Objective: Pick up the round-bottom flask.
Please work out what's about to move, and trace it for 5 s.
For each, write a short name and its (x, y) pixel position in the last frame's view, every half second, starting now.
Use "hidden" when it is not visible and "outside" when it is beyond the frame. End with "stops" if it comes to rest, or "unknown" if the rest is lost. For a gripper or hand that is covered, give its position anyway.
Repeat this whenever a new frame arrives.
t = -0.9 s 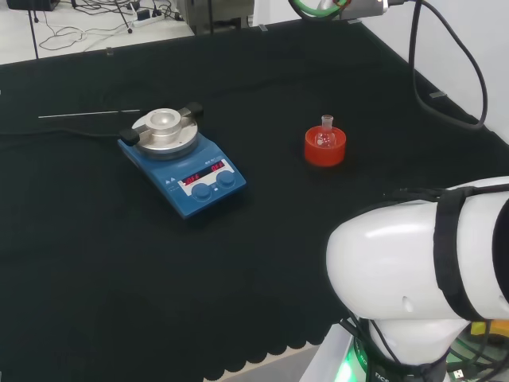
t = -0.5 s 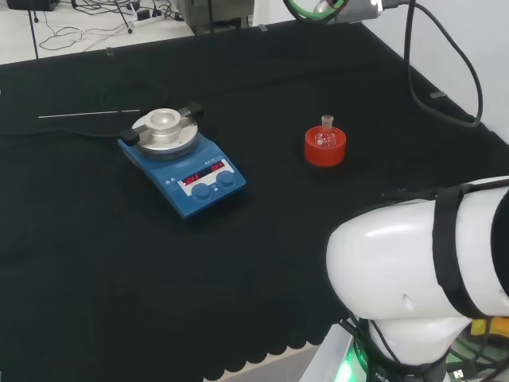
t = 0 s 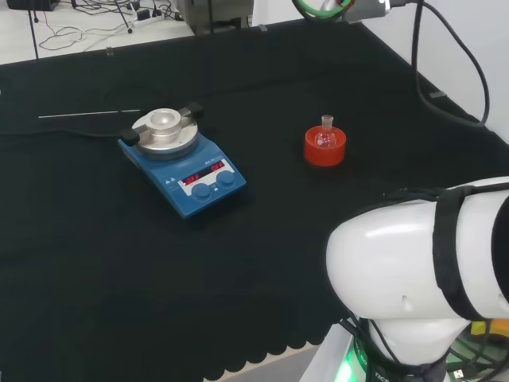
robot's hand: outside outside (306, 10) (314, 43) (324, 61) (325, 89) (327, 98) (324, 112) (326, 119) stops

